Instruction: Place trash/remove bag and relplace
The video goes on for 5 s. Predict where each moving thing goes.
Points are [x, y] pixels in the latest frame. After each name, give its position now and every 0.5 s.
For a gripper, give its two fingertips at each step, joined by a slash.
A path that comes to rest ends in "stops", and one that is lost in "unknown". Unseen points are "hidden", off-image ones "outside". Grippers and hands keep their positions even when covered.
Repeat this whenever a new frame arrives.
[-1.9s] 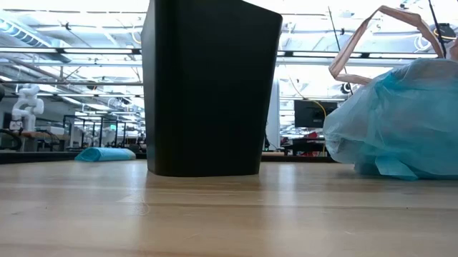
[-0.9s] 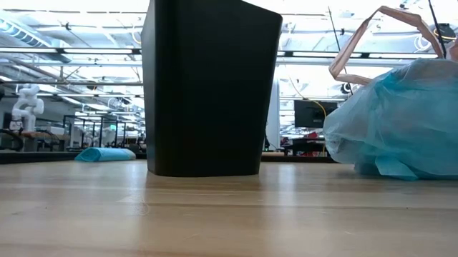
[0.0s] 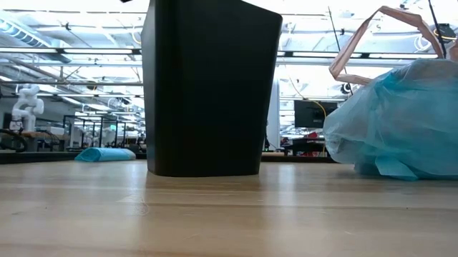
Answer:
empty blue bin liner: hidden hidden hidden [171, 15] [170, 17] [170, 23] [169, 27] [169, 28] [170, 27] stops
robot's left gripper: outside [189, 1]/[190, 1] outside [135, 20]/[135, 20] [134, 22]/[134, 22] [128, 38]/[128, 38] [123, 52]/[123, 52] [129, 50]/[129, 50] [129, 50]/[129, 50] [130, 50]/[130, 50] [137, 48]/[137, 48]
robot's right gripper: outside outside [247, 23]/[247, 23] [258, 46]/[258, 46] [224, 9]/[224, 9] [240, 42]/[240, 42] [259, 60]/[259, 60] [248, 21]/[248, 21] outside outside [241, 4]/[228, 7]

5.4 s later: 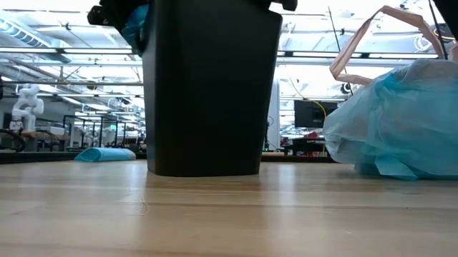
empty blue bin liner: [175, 24] [179, 21] [182, 18] [185, 16] [188, 14] [194, 13] [198, 13] [205, 13] [212, 14] stops
robot's left gripper: [137, 47]/[137, 47] [133, 46]/[133, 46] [119, 42]/[119, 42] [95, 42]/[95, 42] [116, 52]/[116, 52] [128, 51]/[128, 50] [128, 51]/[128, 51] [128, 51]/[128, 50] [144, 46]/[145, 45] [144, 46]/[144, 45] [138, 46]/[140, 43]
robot's right gripper: [234, 45]/[230, 43] outside outside outside outside outside outside outside [275, 6]/[276, 15] [237, 19]/[238, 31] [232, 14]/[233, 26]

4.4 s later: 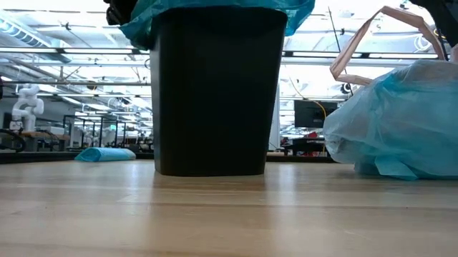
robot's left gripper: [144, 46]/[144, 45] [141, 45]/[141, 44] [138, 41]/[140, 32] [141, 14]/[144, 3] [148, 25]/[151, 17] [146, 37]/[148, 31] [137, 65]/[139, 60] [129, 76]/[130, 71] [130, 73]/[131, 66] [127, 41]/[127, 28] [125, 27]/[124, 13]
robot's right gripper: [244, 31]/[246, 40] [232, 14]/[233, 26] [233, 13]/[235, 26] [233, 1]/[235, 15] [224, 0]/[224, 1] [248, 42]/[248, 42] [255, 78]/[255, 78] [256, 75]/[256, 75] [257, 64]/[258, 64] [259, 63]/[260, 64] [268, 48]/[269, 49]

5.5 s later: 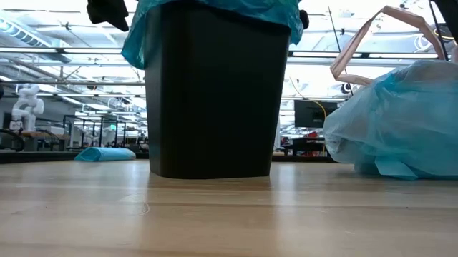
black trash bin: [215, 85] [215, 85] [215, 85] [215, 85] [215, 85] [215, 85] [215, 85] [215, 85] [215, 85] [215, 85] [205, 95]
empty blue bin liner: [212, 21] [212, 21] [212, 21] [212, 23] [217, 25] [217, 25] [217, 25] [217, 25] [217, 25] [217, 25] [206, 42]
filled blue bag with pink drawstrings: [406, 120] [406, 120] [406, 120] [406, 120] [406, 120] [406, 120] [406, 120] [406, 124] [405, 129] [404, 133] [402, 132]
robot's left gripper: [126, 30]/[126, 17] [127, 30]/[126, 17] [128, 31]/[127, 18] [127, 31]/[126, 19] [127, 31]/[126, 19] [127, 31]/[126, 19] [136, 27]/[135, 16] [110, 42]/[104, 27] [86, 86]/[79, 71] [78, 96]/[71, 82] [71, 98]/[63, 85]
robot's right gripper: [271, 35]/[272, 37] [269, 29]/[276, 42] [274, 9]/[275, 11] [263, 46]/[263, 46] [279, 80]/[279, 80] [273, 34]/[273, 34] outside outside [246, 53]/[246, 53] [196, 122]/[196, 122] [168, 125]/[168, 125]

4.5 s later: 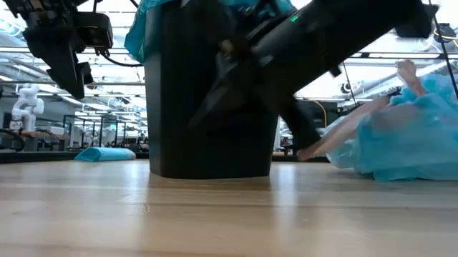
black trash bin: [215, 85] [205, 95] [195, 104] stops
empty blue bin liner: [217, 25] [206, 42] [196, 59] stops
robot's left gripper: [78, 96]/[71, 82] [71, 98]/[63, 85] [74, 93]/[69, 80] [78, 90]/[74, 78] [84, 90]/[74, 81] [102, 37]/[86, 18] [113, 23]/[93, 3] [113, 58]/[95, 46] [113, 68]/[97, 57] [108, 58]/[93, 47] [106, 58]/[91, 46]
robot's right gripper: [196, 122]/[196, 122] [168, 125]/[168, 125] [178, 125]/[178, 125] [172, 60]/[172, 60] [195, 48]/[195, 48] [241, 54]/[241, 54] [321, 14]/[321, 14] [352, 26]/[352, 26] [342, 56]/[342, 56] [347, 68]/[347, 68] [360, 63]/[360, 63]

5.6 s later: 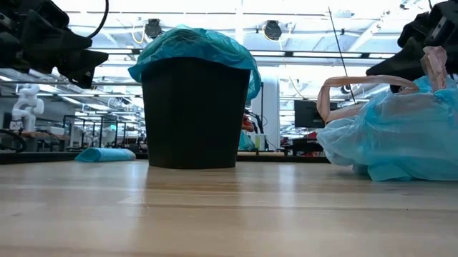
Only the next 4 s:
robot's right gripper: [366, 75]/[366, 75] [358, 63]/[358, 63] stops

